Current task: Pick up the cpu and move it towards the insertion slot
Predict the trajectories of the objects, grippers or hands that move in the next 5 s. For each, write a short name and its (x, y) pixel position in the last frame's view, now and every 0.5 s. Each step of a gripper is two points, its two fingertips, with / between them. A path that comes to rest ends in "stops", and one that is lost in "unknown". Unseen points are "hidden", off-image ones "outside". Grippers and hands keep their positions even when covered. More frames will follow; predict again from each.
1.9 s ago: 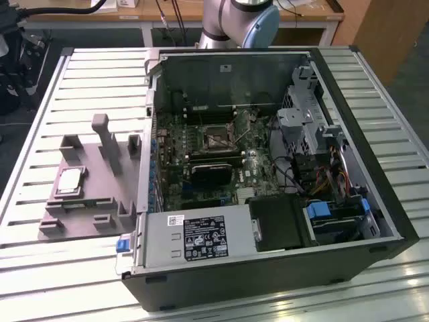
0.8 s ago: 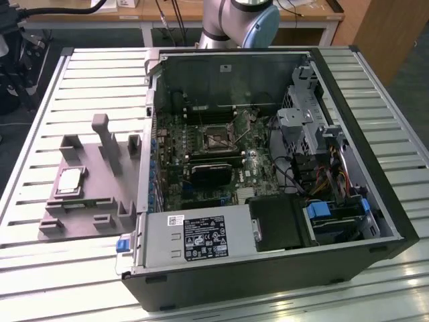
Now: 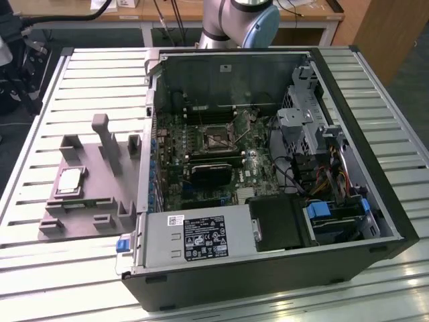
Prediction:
black two-finger gripper: (31, 115)/(36, 115) (34, 120)/(38, 120) (36, 124)/(40, 124) (39, 129)/(43, 129) (42, 134)/(46, 134) (44, 138)/(48, 138) (46, 143)/(50, 143) (48, 147)/(52, 147) (50, 151)/(54, 151) (51, 154)/(55, 154) (53, 158)/(57, 158)

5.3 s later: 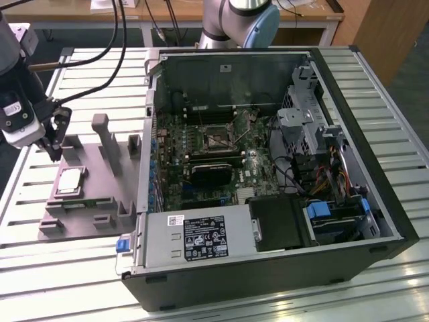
black two-finger gripper: (54, 160)/(58, 160) (55, 163)/(59, 163) (56, 166)/(60, 166) (57, 169)/(61, 169) (58, 172)/(62, 172) (60, 174)/(64, 174) (61, 177)/(65, 177) (62, 180)/(66, 180) (64, 182)/(68, 182) stops

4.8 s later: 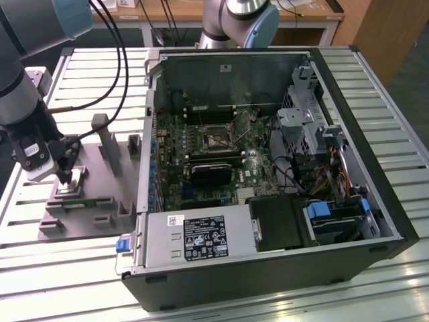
black two-finger gripper: (63, 182)/(69, 182) (59, 183)/(73, 182) (55, 183)/(78, 182) (52, 183)/(80, 181) (53, 184)/(81, 182) (54, 185)/(81, 183) stops

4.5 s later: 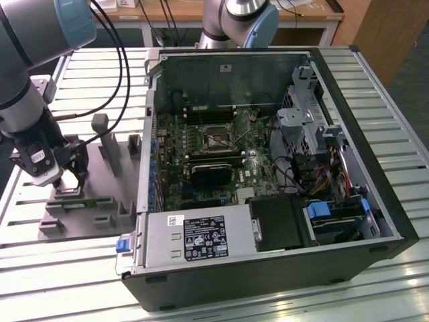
silver square CPU: (70, 180) (69, 179) (68, 178) (68, 177) (67, 176) (65, 173) (63, 170) (60, 166) (57, 162) (54, 158) (52, 153)
black two-finger gripper: (57, 186)/(81, 184) (56, 185)/(81, 183) (56, 184)/(80, 182) (55, 183)/(80, 181) (55, 181)/(79, 179) (52, 178)/(77, 176) (50, 175)/(75, 173) (47, 171)/(72, 169) (45, 167)/(70, 165) (42, 163)/(68, 161) (39, 159)/(65, 157)

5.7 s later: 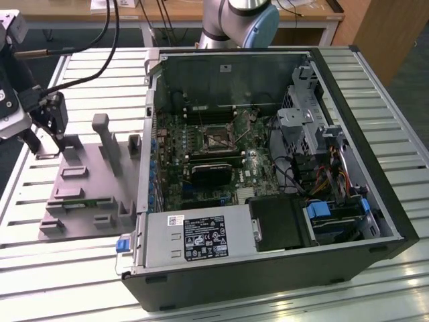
silver square CPU: (48, 146) (45, 140) (41, 134) (36, 127) (31, 120) (26, 112) (20, 102) (15, 93) (11, 87) (8, 82) (15, 82)
black two-finger gripper: (35, 152)/(62, 150) (31, 146)/(58, 144) (27, 140)/(55, 138) (22, 133)/(50, 131) (17, 126)/(46, 124) (12, 118)/(41, 116) (6, 108)/(36, 106) (1, 99)/(31, 97) (0, 93)/(27, 91) (0, 89)/(24, 87) (4, 88)/(31, 86)

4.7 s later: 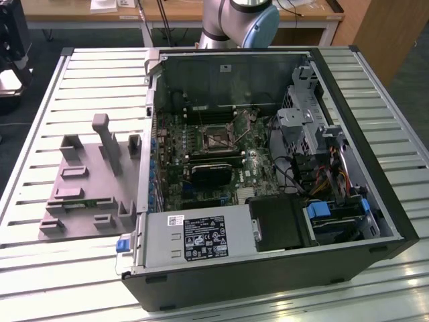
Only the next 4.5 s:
silver square CPU: (8, 82) (19, 82) (32, 82) (46, 81) (60, 80) (74, 79) (87, 79) (100, 78) (113, 78) (124, 77)
black two-finger gripper: (0, 89)/(24, 87) (7, 88)/(35, 86) (16, 88)/(48, 86) (30, 87)/(62, 85) (44, 87)/(76, 85) (58, 86)/(90, 84) (71, 85)/(103, 83) (84, 85)/(116, 83) (98, 84)/(129, 82) (109, 84)/(139, 82)

